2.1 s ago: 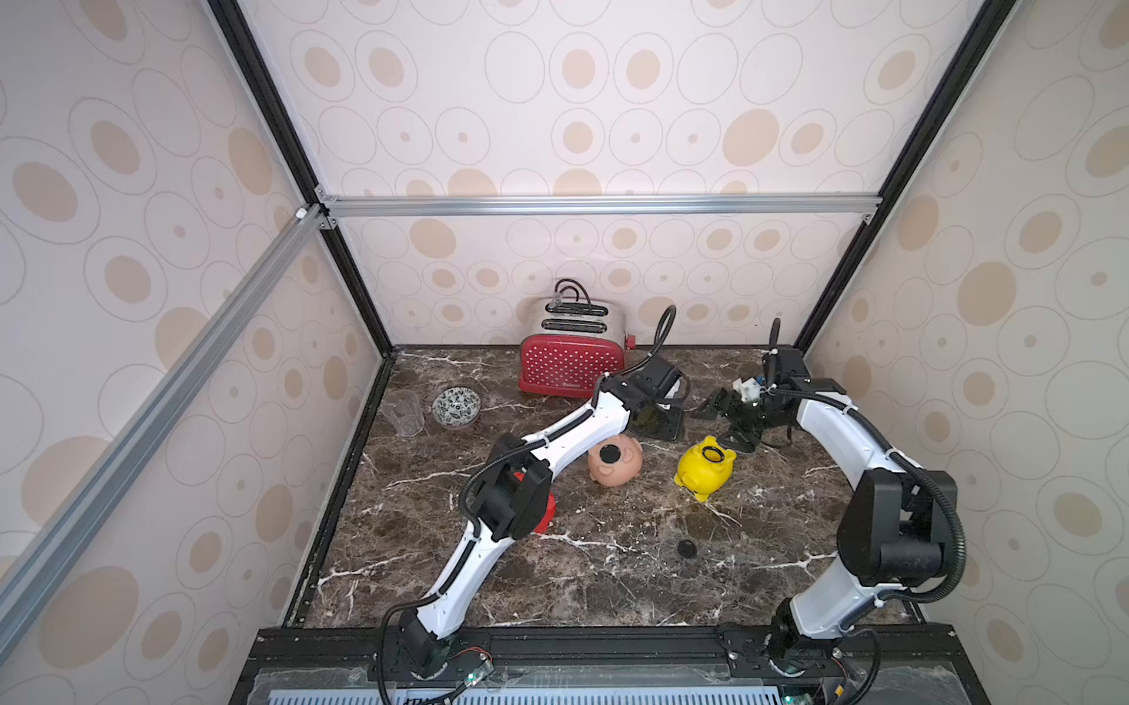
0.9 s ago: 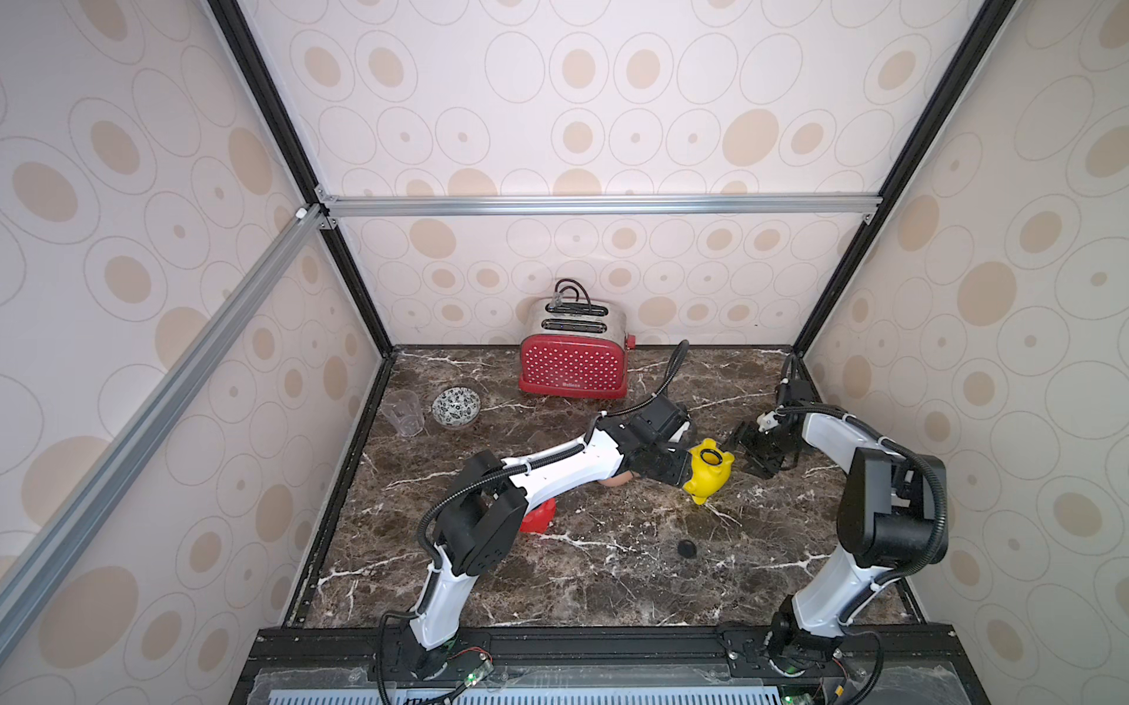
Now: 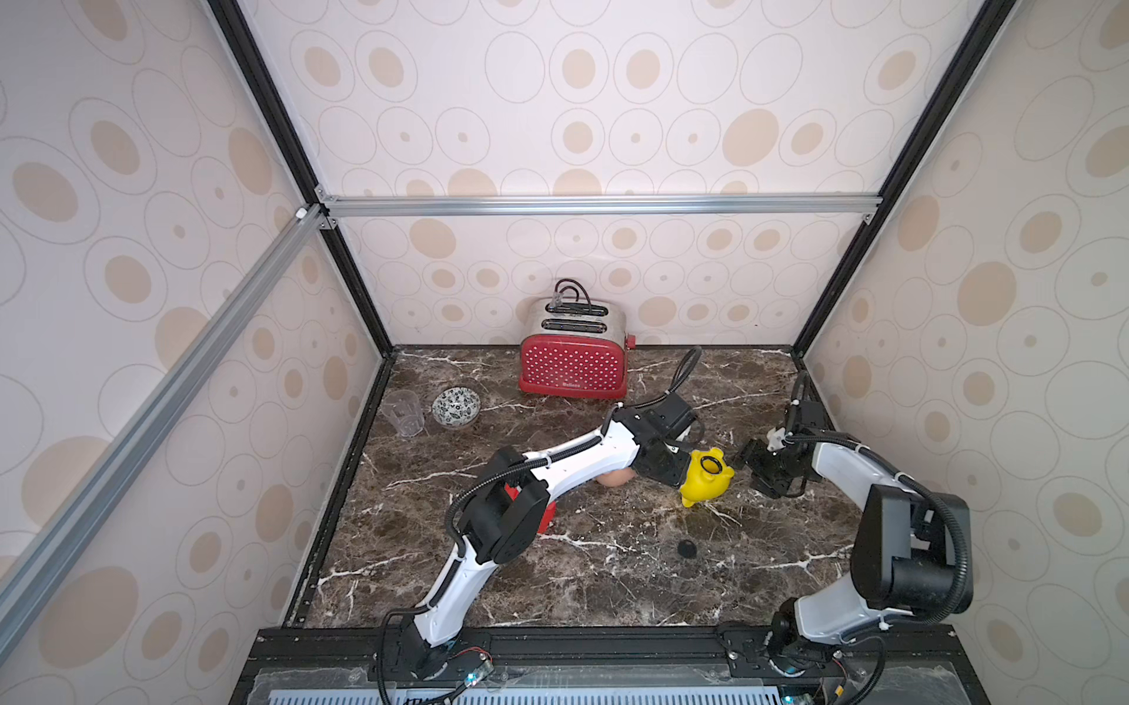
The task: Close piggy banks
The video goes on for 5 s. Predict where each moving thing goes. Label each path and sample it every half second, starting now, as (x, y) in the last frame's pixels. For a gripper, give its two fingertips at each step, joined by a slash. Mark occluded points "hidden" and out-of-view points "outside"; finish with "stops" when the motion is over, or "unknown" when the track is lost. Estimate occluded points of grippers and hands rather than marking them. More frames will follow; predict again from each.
yellow piggy bank: (702, 474) (706, 469) (706, 464) (698, 452) stops
robot's left gripper: (664, 472)/(684, 479) (664, 446)/(686, 453) (668, 446)/(690, 453) (661, 457)/(684, 464) (661, 453)/(684, 461) (659, 439)/(685, 445) (672, 438)/(700, 443) (682, 437)/(706, 440) (685, 431)/(712, 432) (691, 434)/(716, 433) (693, 436)/(716, 433)
robot's right gripper: (726, 466)/(749, 486) (725, 492)/(750, 513) (727, 484)/(752, 505) (728, 481)/(754, 502) (726, 435)/(750, 457) (718, 426)/(741, 448) (712, 429)/(734, 452) stops

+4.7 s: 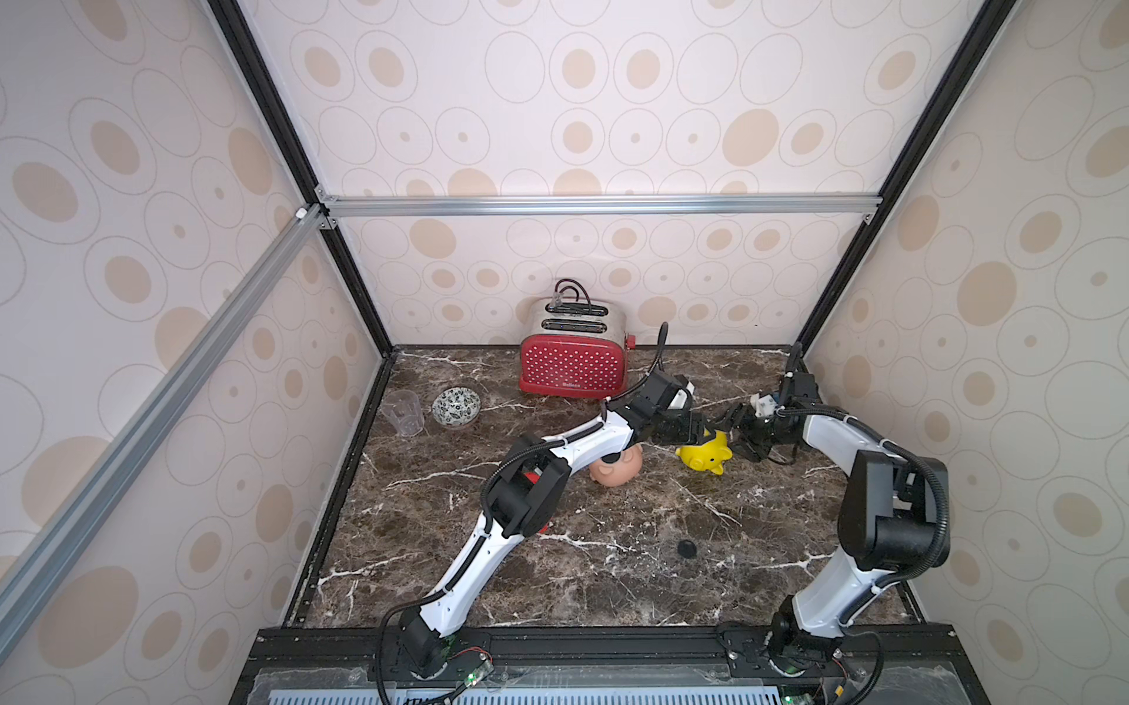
yellow piggy bank: (704, 449) (698, 449) (692, 447) (685, 435) (686, 434) (686, 434) (686, 434) (686, 434) (684, 434) (693, 440) (699, 449)
robot's left gripper: (692, 435)/(716, 433) (695, 431)/(719, 428) (697, 428)/(722, 427) (690, 435)/(718, 437) (672, 428)/(700, 432) (672, 423)/(697, 425) (668, 422)/(694, 423) (667, 428)/(691, 428) (664, 437)/(686, 438) (661, 442)/(682, 443) (655, 437)/(677, 438)
robot's right gripper: (709, 427)/(728, 448) (715, 434)/(729, 460) (714, 444)/(726, 470) (709, 449)/(722, 475) (721, 425)/(738, 450) (720, 382)/(734, 405) (695, 366)/(709, 386) (673, 371)/(685, 387) (671, 397)/(685, 408) (682, 408)/(698, 419) (696, 421)/(712, 434)

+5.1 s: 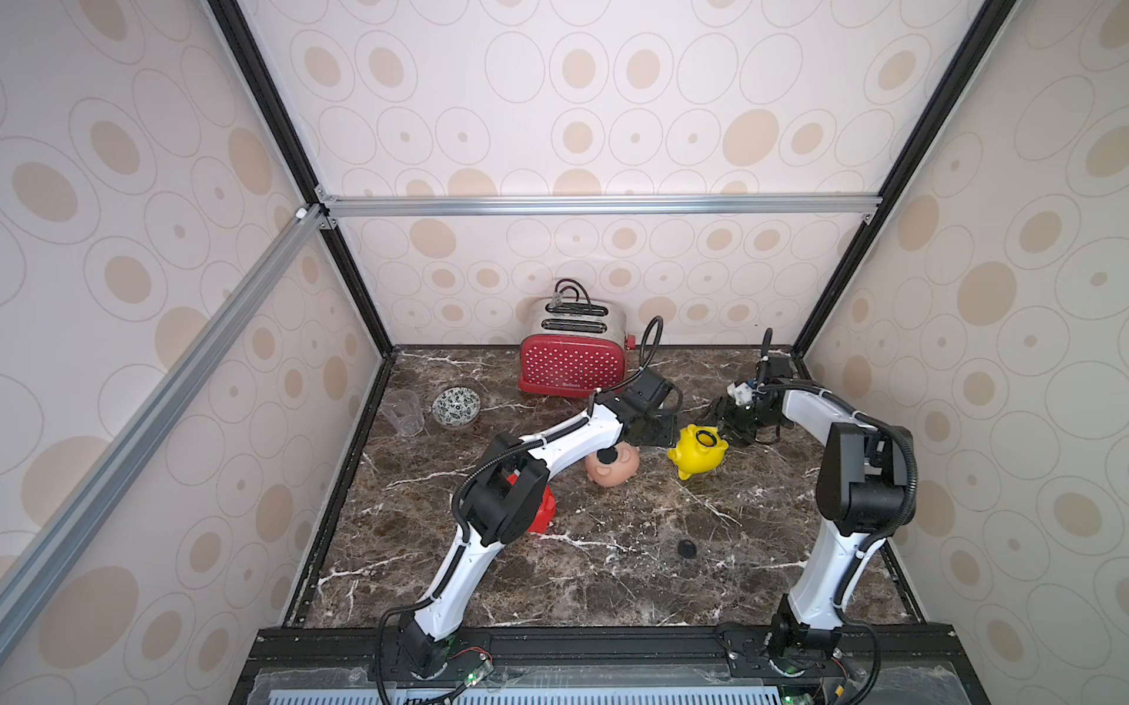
robot's left gripper: (655, 434)/(678, 434) (655, 434)/(677, 435) (664, 446)/(684, 448) (680, 475)/(700, 479) (667, 479)/(687, 483) (660, 473)/(679, 477) (661, 470)/(681, 474) (656, 466)/(676, 470) (652, 458)/(672, 461) stops
robot's right gripper: (695, 423)/(713, 438) (705, 414)/(724, 430) (702, 418)/(718, 432) (701, 420)/(716, 433) (701, 436)/(716, 449) (706, 443)/(725, 457) (713, 442)/(735, 457) (716, 454)/(737, 468) (717, 467)/(738, 481) stops

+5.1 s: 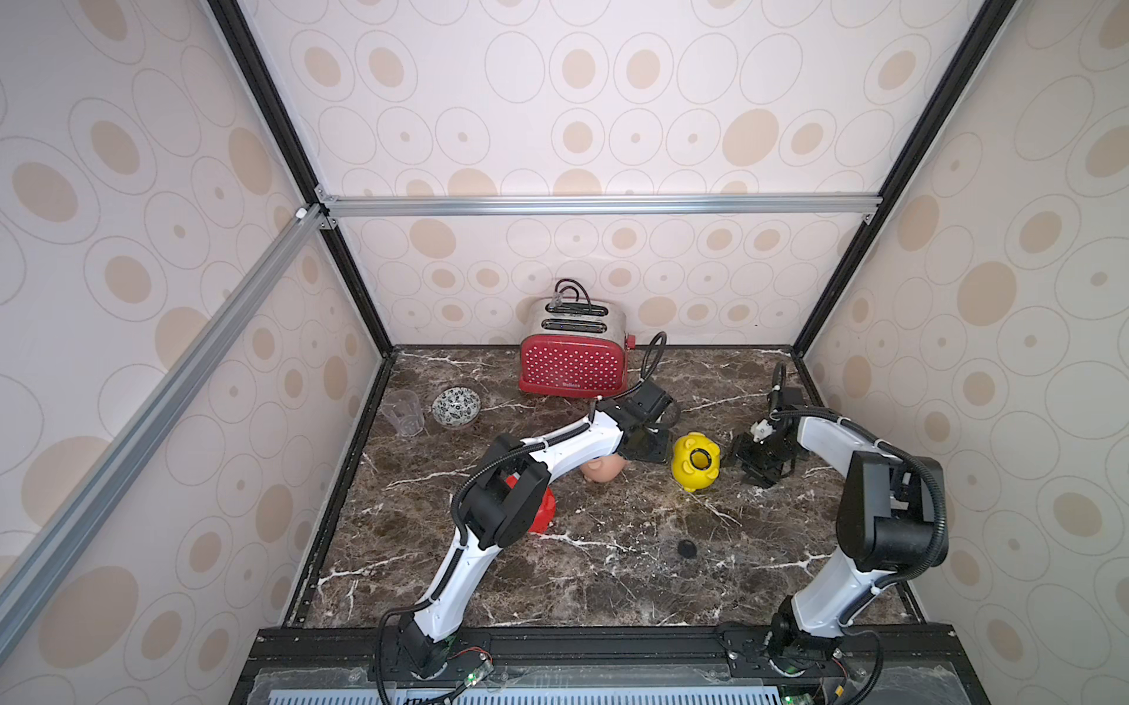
robot's left gripper: (649, 453)/(673, 456) (660, 450)/(672, 451) (663, 450)/(669, 450) (654, 434)/(661, 435) (609, 429)/(618, 432) (551, 451)/(563, 454) (544, 446)/(557, 450) (544, 443)/(557, 446) stops
robot's right gripper: (719, 466)/(741, 481) (720, 463)/(742, 479) (719, 462)/(741, 478) (742, 446)/(768, 461) (741, 469)/(765, 478) (733, 501)/(750, 507) (704, 522)/(721, 523) (685, 548)/(699, 546) stops

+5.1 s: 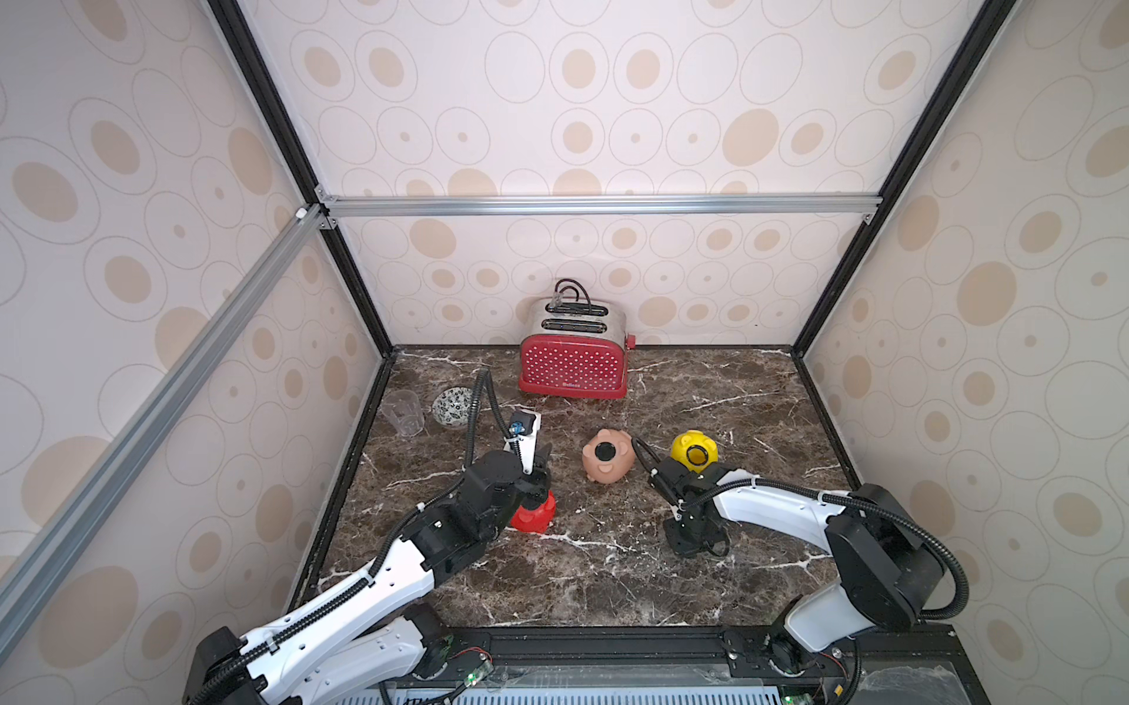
black round plug: (686, 548) (684, 548) (681, 536) (689, 488) (698, 456) stops
robot's right gripper: (686, 550)/(692, 548) (686, 549)/(688, 549) (684, 534)/(685, 534) (697, 474)/(698, 474) (711, 443)/(712, 443) (699, 445)/(700, 445) (700, 447)/(701, 447) stops

